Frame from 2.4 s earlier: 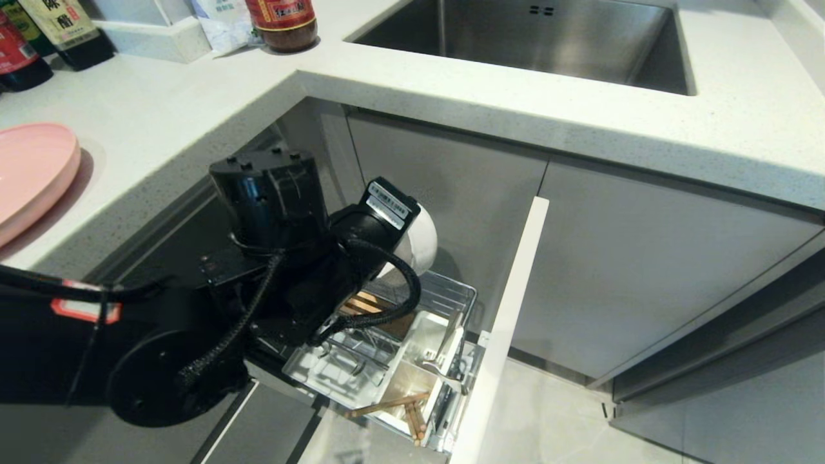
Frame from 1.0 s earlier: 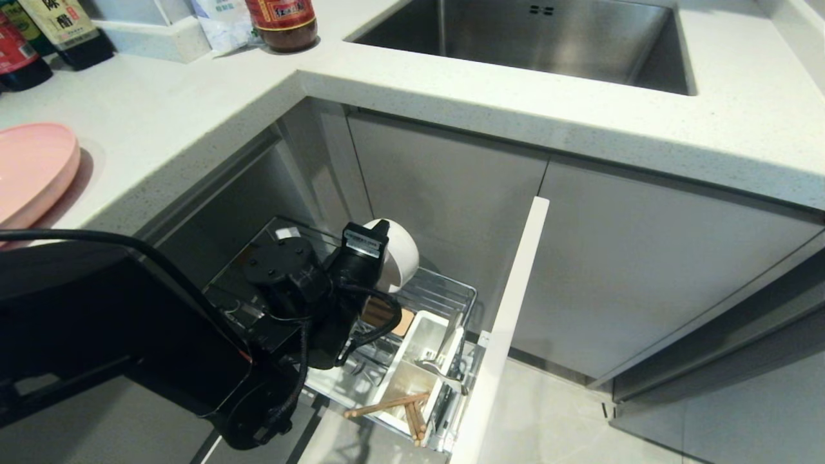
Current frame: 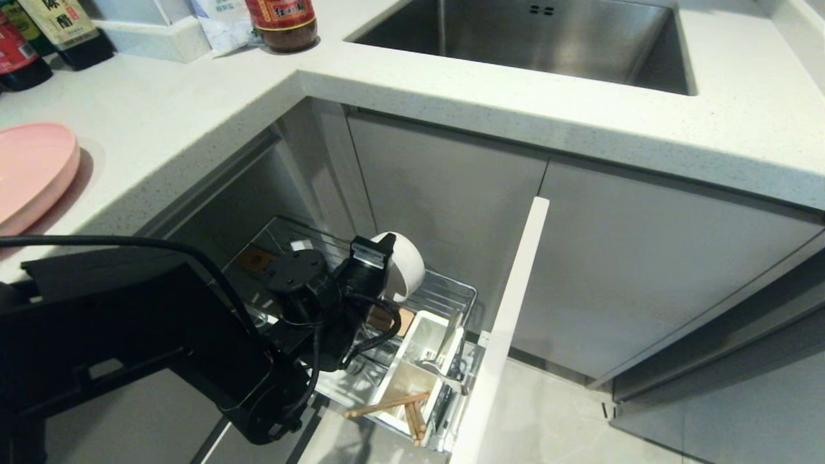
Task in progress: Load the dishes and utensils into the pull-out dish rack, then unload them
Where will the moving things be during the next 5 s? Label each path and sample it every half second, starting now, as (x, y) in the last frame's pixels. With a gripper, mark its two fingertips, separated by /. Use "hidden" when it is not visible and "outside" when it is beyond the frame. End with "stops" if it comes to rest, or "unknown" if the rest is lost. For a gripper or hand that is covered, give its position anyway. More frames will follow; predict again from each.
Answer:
robot's left gripper: (393, 237)/(393, 235) (393, 241)/(393, 240) (394, 244)/(395, 240) (390, 251)/(398, 221) (375, 259)/(398, 217) (361, 242)/(386, 217) (343, 175)/(344, 174) (185, 5)/(186, 4) outside outside outside

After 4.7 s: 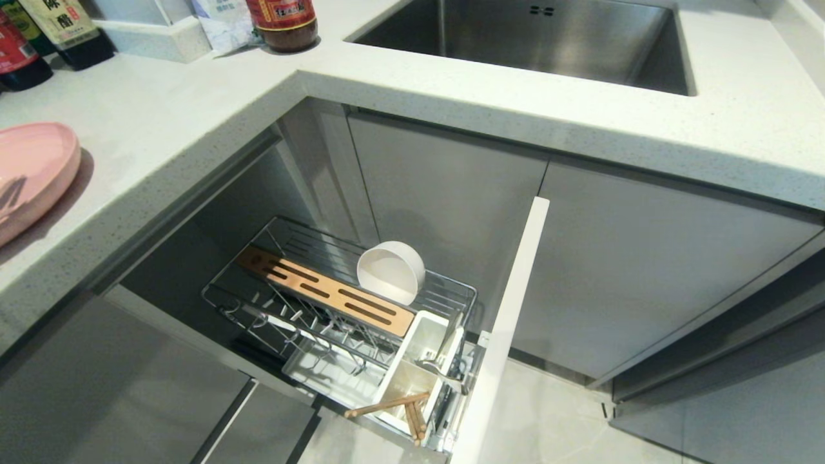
pink plate: (5, 188) (5, 188) (5, 188) (5, 188) (5, 188) (5, 188) (4, 185) (3, 178) hidden hidden (91, 51)
robot's left gripper: outside outside outside/(13, 118) (1, 161)/(96, 136) (11, 170)/(120, 143) (35, 167)/(104, 150) (62, 160)/(79, 156) (44, 134)/(46, 133) outside outside outside

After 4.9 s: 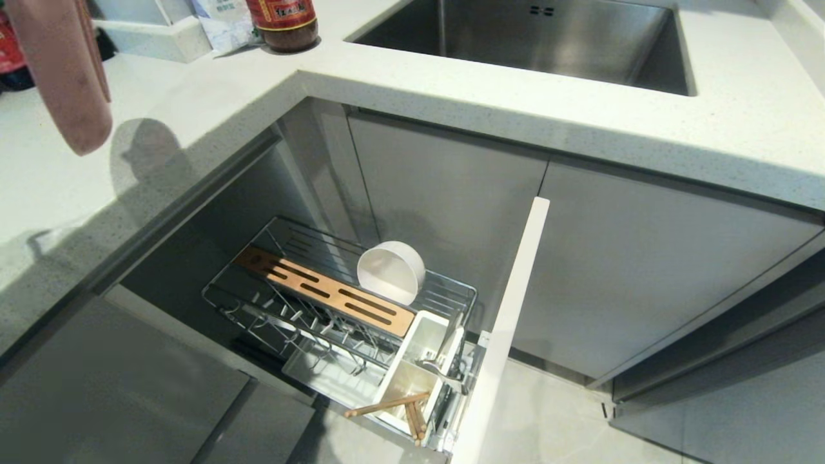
pink plate: (54, 41) (190, 86) (314, 161) (306, 233) (311, 282) (339, 297) (352, 304) (353, 303) (350, 301) (338, 307) (333, 310)
robot's left gripper: outside outside (322, 81)/(323, 79) (307, 176)/(308, 175) (292, 199)/(293, 198) (311, 223)/(312, 221) (330, 229)/(330, 228) (332, 236)/(332, 235) (322, 234)/(322, 233) (304, 244)/(304, 243) (310, 258)/(311, 257)

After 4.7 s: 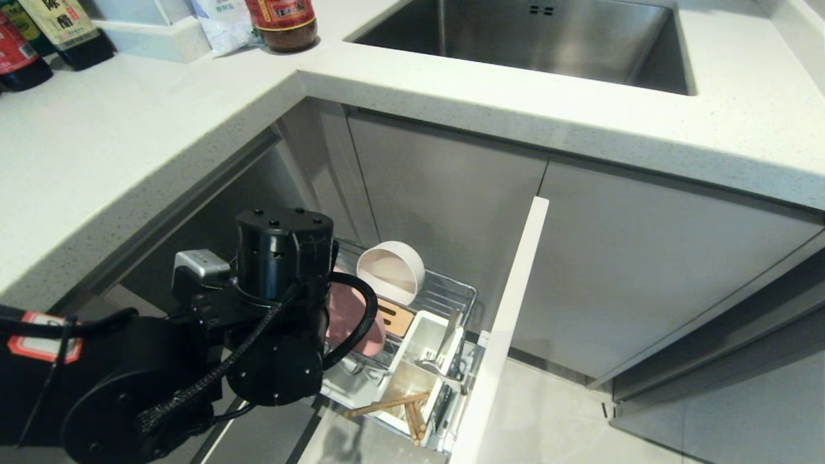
robot's left gripper: (309, 255)/(309, 254) (311, 259)/(311, 258) (316, 265)/(316, 264) (316, 266)/(317, 265) (310, 285)/(324, 244) (301, 297)/(324, 238) (281, 294)/(305, 232) (242, 246)/(243, 244) (81, 151)/(81, 149) outside outside

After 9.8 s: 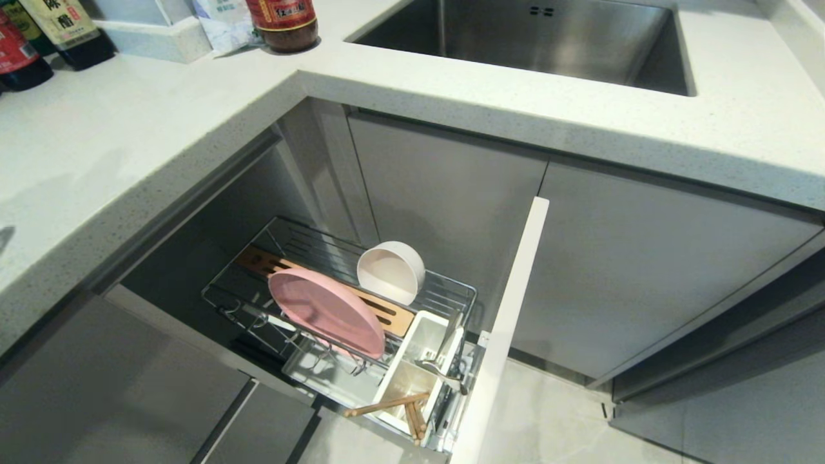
pink plate: (326, 313) (326, 313) (326, 313) (326, 313) (326, 313) hidden hidden hidden hidden hidden (264, 237)
robot's left gripper: outside (81, 94)/(82, 92) (243, 209)/(245, 208) (286, 280)/(326, 263) (301, 312)/(365, 279) (303, 321)/(370, 284) (304, 324)/(372, 286) (318, 313)/(356, 291) (332, 300)/(342, 295) (326, 283)/(335, 277) (303, 227)/(309, 223)

